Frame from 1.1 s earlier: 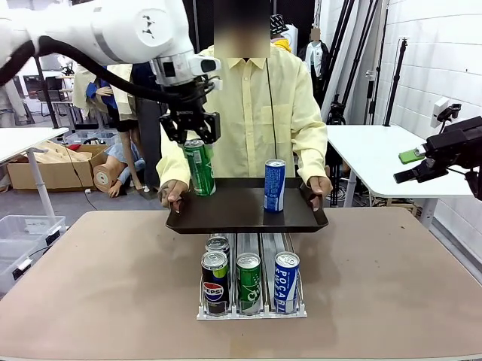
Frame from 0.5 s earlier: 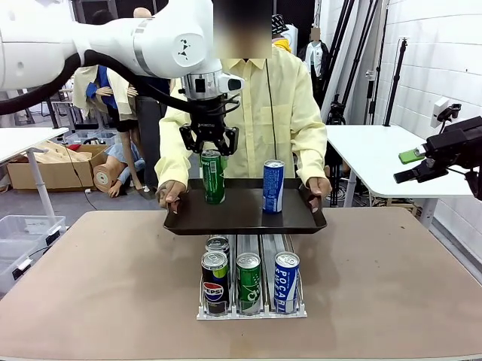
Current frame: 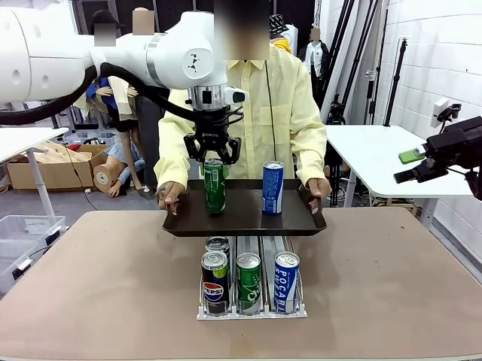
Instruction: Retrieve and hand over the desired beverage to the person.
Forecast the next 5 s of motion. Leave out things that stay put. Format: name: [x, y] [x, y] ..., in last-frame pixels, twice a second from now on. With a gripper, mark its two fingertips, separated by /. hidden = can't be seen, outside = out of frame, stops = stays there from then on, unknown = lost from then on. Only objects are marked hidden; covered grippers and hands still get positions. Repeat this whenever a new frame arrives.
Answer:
green soda can: [215, 187] [214, 190] [214, 189] [214, 187] [213, 187] [213, 186] [214, 186] [215, 186] [215, 186] [215, 186] [218, 168]
blue Pocari Sweat can: [273, 188] [273, 188] [273, 186] [273, 185] [273, 185] [273, 185] [273, 185] [273, 184] [273, 184] [273, 184] [274, 168]
dark serving tray: [244, 208] [245, 208] [245, 207] [245, 206] [244, 205] [244, 205] [245, 205] [246, 205] [246, 205] [246, 205] [248, 187]
robot's left gripper: [224, 177]/[205, 174] [223, 181]/[204, 178] [223, 179]/[204, 177] [226, 176]/[200, 173] [228, 174]/[197, 170] [228, 165]/[197, 162] [227, 159]/[197, 156] [227, 159]/[197, 157] [227, 159]/[197, 157] [227, 159]/[197, 157] [213, 122]/[183, 131]

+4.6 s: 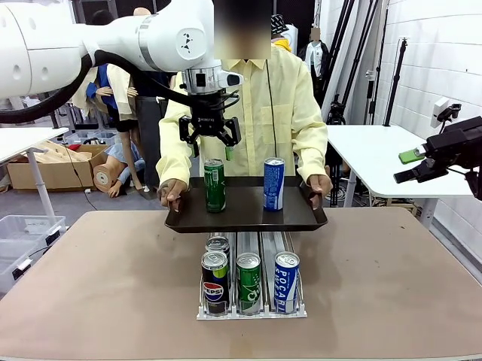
green soda can: [215, 186] [219, 163] [231, 136] [262, 124] [305, 119] [336, 119] [363, 125] [386, 135] [392, 139] [396, 141] [396, 141]
blue Pocari Sweat can: [273, 184] [274, 164] [279, 136] [297, 122] [320, 115] [337, 114] [355, 121] [374, 130] [380, 132] [384, 134] [384, 134]
dark serving tray: [246, 205] [248, 182] [256, 153] [279, 138] [311, 130] [335, 129] [358, 135] [379, 144] [382, 146] stops
robot's left gripper: [227, 159]/[197, 156] [205, 115]/[175, 126] [148, 108]/[131, 133] [120, 125]/[117, 154] [109, 135]/[113, 165] [111, 143]/[116, 173] stops

